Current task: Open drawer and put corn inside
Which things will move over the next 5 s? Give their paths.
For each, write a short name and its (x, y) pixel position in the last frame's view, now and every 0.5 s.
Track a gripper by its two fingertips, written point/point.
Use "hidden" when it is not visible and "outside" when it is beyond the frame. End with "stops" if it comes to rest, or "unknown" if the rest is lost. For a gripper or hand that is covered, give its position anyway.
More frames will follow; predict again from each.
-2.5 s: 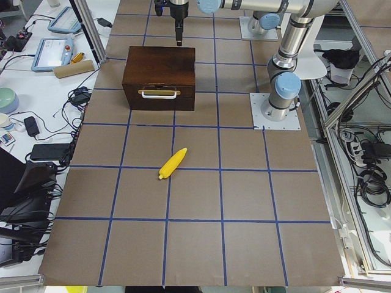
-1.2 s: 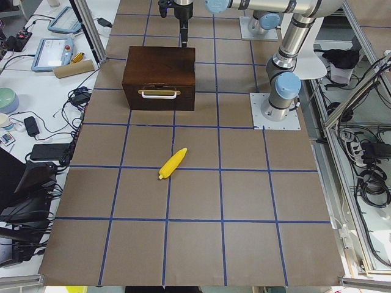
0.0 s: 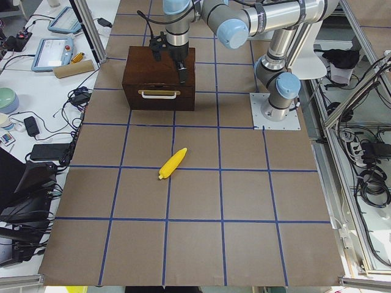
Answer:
robot's left gripper: (181, 85)/(176, 69) (177, 96)/(173, 79) (169, 107)/(170, 89) (162, 114)/(165, 96) (162, 111)/(163, 93) (163, 110)/(164, 93) (163, 112)/(164, 95) (163, 114)/(164, 97) (164, 115)/(165, 98) (164, 117)/(165, 100) (165, 121)/(165, 104)

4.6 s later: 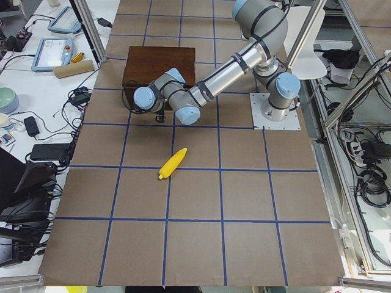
wooden drawer with white handle: (159, 89) (159, 92) (159, 95) (159, 99) (159, 101) stops
robot's left gripper: (164, 117)/(165, 100) (165, 122)/(165, 105) (165, 126)/(165, 109) (166, 131)/(165, 114) (166, 134)/(166, 116) (167, 138)/(166, 120) (167, 136)/(166, 118) (166, 131)/(166, 112) (170, 138)/(170, 120) (171, 160)/(170, 143) (168, 171)/(168, 153)

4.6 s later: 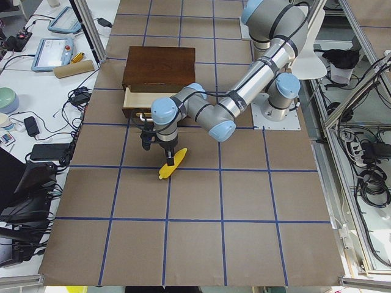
yellow corn cob: (173, 163) (173, 163) (173, 163) (173, 164) (173, 165) (174, 167) (174, 167) (174, 167) (174, 166) (172, 152) (169, 133)
robot's left gripper: (171, 162)/(170, 145) (168, 172)/(168, 154) (170, 174)/(169, 157) (170, 177)/(169, 160) (169, 179)/(169, 162) (169, 179)/(169, 163) (169, 175)/(169, 167) (169, 171)/(169, 170) (169, 171)/(169, 170) (166, 164)/(166, 163) (162, 138)/(163, 137)

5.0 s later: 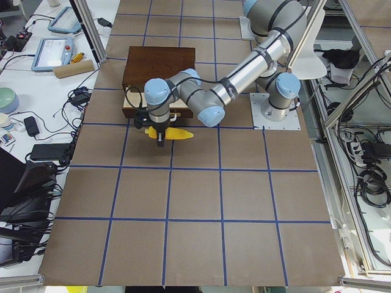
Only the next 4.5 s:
yellow corn cob: (169, 134) (168, 117) (166, 100) (165, 91) (164, 96) (162, 104) stops
robot's left gripper: (163, 140)/(163, 139) (160, 112)/(161, 111) (159, 98)/(160, 98) (160, 98)/(160, 97) (159, 101)/(160, 93) (157, 102)/(160, 87) (161, 86)/(163, 72) (169, 62)/(170, 49) (177, 49)/(179, 37) (183, 46)/(184, 34)

